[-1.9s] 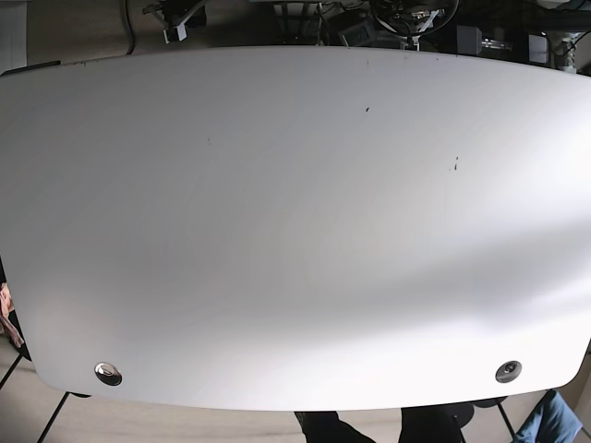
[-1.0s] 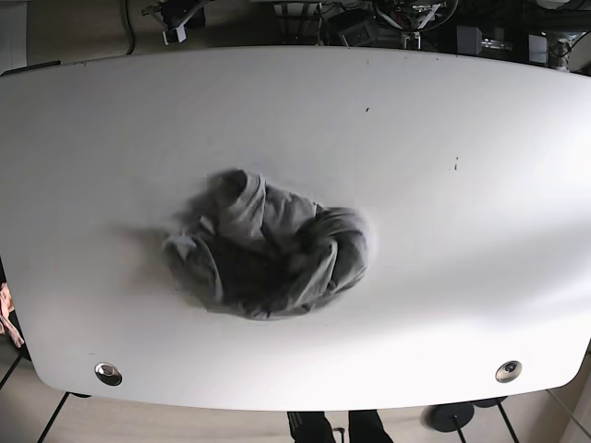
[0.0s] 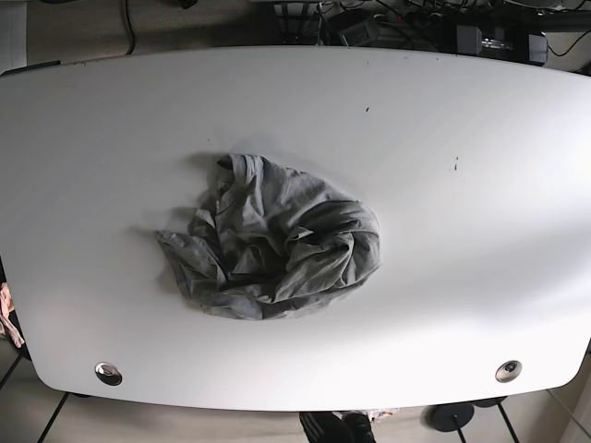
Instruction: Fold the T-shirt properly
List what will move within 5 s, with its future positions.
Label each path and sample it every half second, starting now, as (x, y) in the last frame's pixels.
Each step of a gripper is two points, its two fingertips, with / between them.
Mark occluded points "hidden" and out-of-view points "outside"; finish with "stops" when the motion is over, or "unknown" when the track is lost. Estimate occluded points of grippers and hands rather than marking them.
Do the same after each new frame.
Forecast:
grey T-shirt: (274, 243) (274, 243) (274, 243) (274, 243) (274, 243) (267, 264) (254, 300) (241, 336) (261, 349) (304, 346) (338, 343)
robot's left gripper: outside (472, 28)/(441, 26) (482, 119)/(445, 120) (481, 162)/(441, 165) (480, 163)/(441, 166) (479, 163)/(440, 166) (465, 166)/(426, 168) (423, 194)/(380, 190) (441, 214)/(397, 213) (380, 219)/(340, 214) (337, 236)/(302, 233)
robot's right gripper: outside outside (169, 115)/(161, 117) (230, 213)/(201, 222) (231, 211)/(207, 214) (235, 224)/(222, 224) (209, 275)/(205, 276) outside outside outside outside

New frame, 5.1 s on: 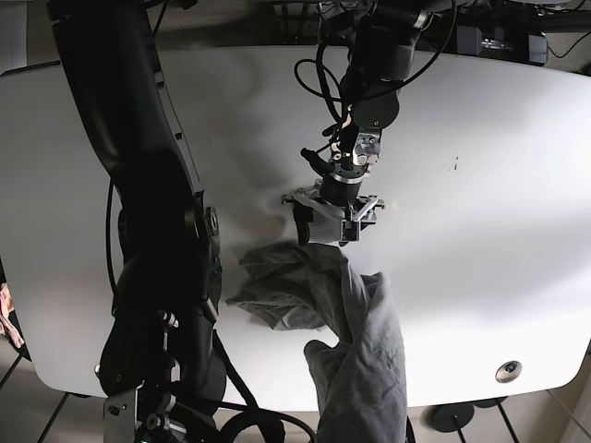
grey T-shirt: (338, 343) (332, 345) (337, 349) (320, 341) (317, 330) (315, 330) (311, 334) (311, 334) (318, 334) (330, 334) (361, 371)
robot's left gripper: (341, 244)/(306, 242) (317, 259)/(286, 254) (319, 260)/(318, 260) (431, 278)/(430, 278) (411, 252)/(382, 250) (368, 221)/(342, 216) (328, 226)/(302, 218) (339, 238)/(312, 232) (334, 247)/(332, 247) (451, 319)/(448, 319) outside

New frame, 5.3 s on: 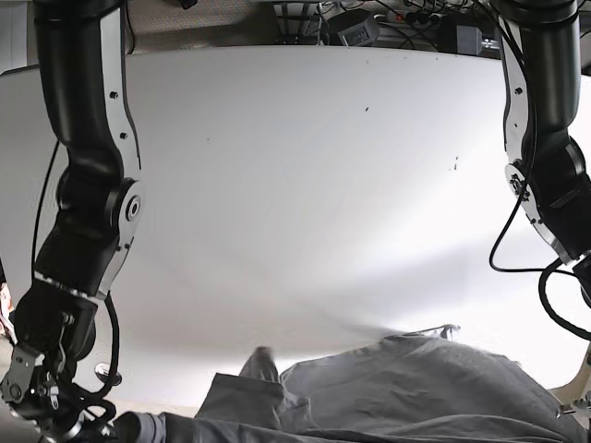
grey T-shirt: (383, 399) (324, 281) (326, 215) (331, 186) (331, 186) (331, 186) (334, 186) (335, 186) (336, 187) (329, 233) (317, 306)
robot's left gripper: outside (547, 245)/(545, 245) (558, 152)/(556, 152) (578, 136)/(553, 134) (576, 170)/(548, 167) (548, 235)/(522, 235) (525, 263)/(493, 271) (485, 267)/(456, 272) (495, 266)/(494, 266) (488, 361)/(487, 360) outside
robot's right gripper: outside (147, 246)/(144, 246) (150, 148)/(147, 148) (168, 142)/(126, 145) (177, 170)/(137, 167) (180, 167)/(157, 165) (172, 165)/(170, 165) (172, 168)/(171, 168) (157, 180)/(155, 180) (114, 316)/(112, 317) outside

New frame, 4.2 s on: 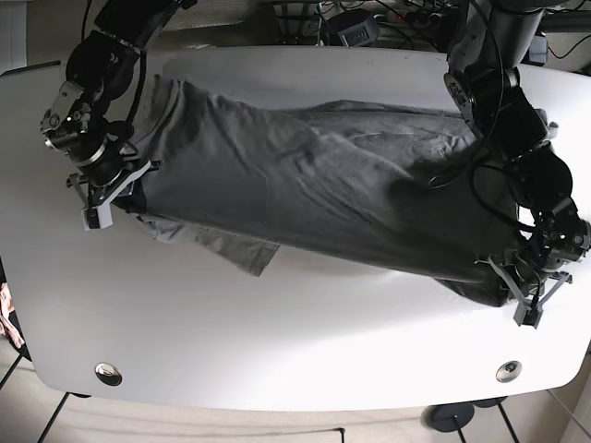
grey T-shirt: (337, 188) (324, 262) (312, 336) (313, 292) (317, 218) (318, 202) stops
robot's left gripper: (504, 295)/(503, 295) outside (534, 425)/(533, 424) (510, 209)/(509, 209) (521, 147)/(519, 146) (541, 195)/(509, 186) (542, 226)/(510, 220) (544, 224)/(512, 217) (548, 222)/(518, 225) (532, 207)/(510, 216) (511, 227)/(508, 230)
robot's right gripper: (138, 215)/(136, 215) (97, 416)/(95, 416) (80, 408)/(77, 408) (150, 168)/(148, 168) (130, 124)/(128, 125) (152, 186)/(107, 194) (182, 271)/(143, 273) (210, 260)/(175, 259) (191, 254)/(189, 254) stops

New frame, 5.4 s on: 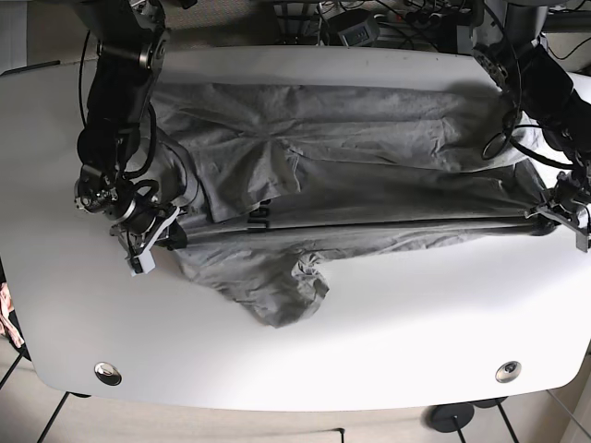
grey T-shirt: (329, 179) (325, 292) (316, 354) (312, 229) (309, 202) (308, 191) (308, 191) (308, 175) stops
robot's left gripper: (549, 228)/(548, 228) (529, 370)/(528, 370) outside (530, 218)/(530, 218) (537, 159)/(523, 158) (545, 178)/(510, 171) (517, 143)/(498, 141) (516, 106)/(498, 102) (530, 144)/(509, 137) (541, 235)/(517, 234) (545, 240)/(509, 237)
robot's right gripper: (178, 246)/(176, 247) (125, 349)/(123, 350) outside (136, 190)/(134, 191) (148, 106)/(143, 108) (161, 115)/(124, 128) (167, 100)/(155, 104) (150, 79)/(139, 84) (130, 111)/(118, 116) (151, 240)/(121, 246) (176, 256)/(145, 259)

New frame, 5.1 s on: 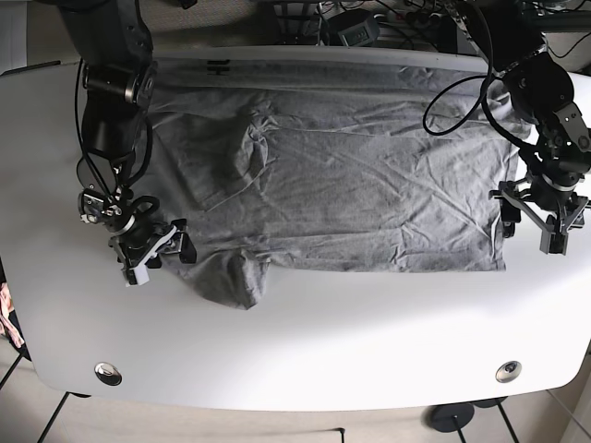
grey T-shirt: (307, 171) (309, 171) (309, 171) (310, 171) (311, 166) (313, 153) (314, 150) (314, 150) (318, 150) (319, 135) (317, 128)
robot's left gripper: (545, 240)/(510, 237) (530, 265)/(496, 275) (505, 258)/(473, 268) (487, 265)/(486, 266) (510, 253)/(508, 253) (517, 198)/(516, 197) (516, 199)/(515, 198) (516, 199)/(515, 198) (518, 209)/(517, 209) (522, 177)/(521, 177) (521, 139)/(519, 139)
robot's right gripper: (189, 255)/(158, 258) (185, 256)/(183, 256) (185, 256)/(183, 256) (178, 254)/(176, 254) (139, 260)/(137, 260) (160, 206)/(140, 212) (212, 210)/(179, 214) (228, 219)/(198, 222) (188, 239)/(187, 240) (145, 179)/(144, 179) (153, 129)/(150, 130)

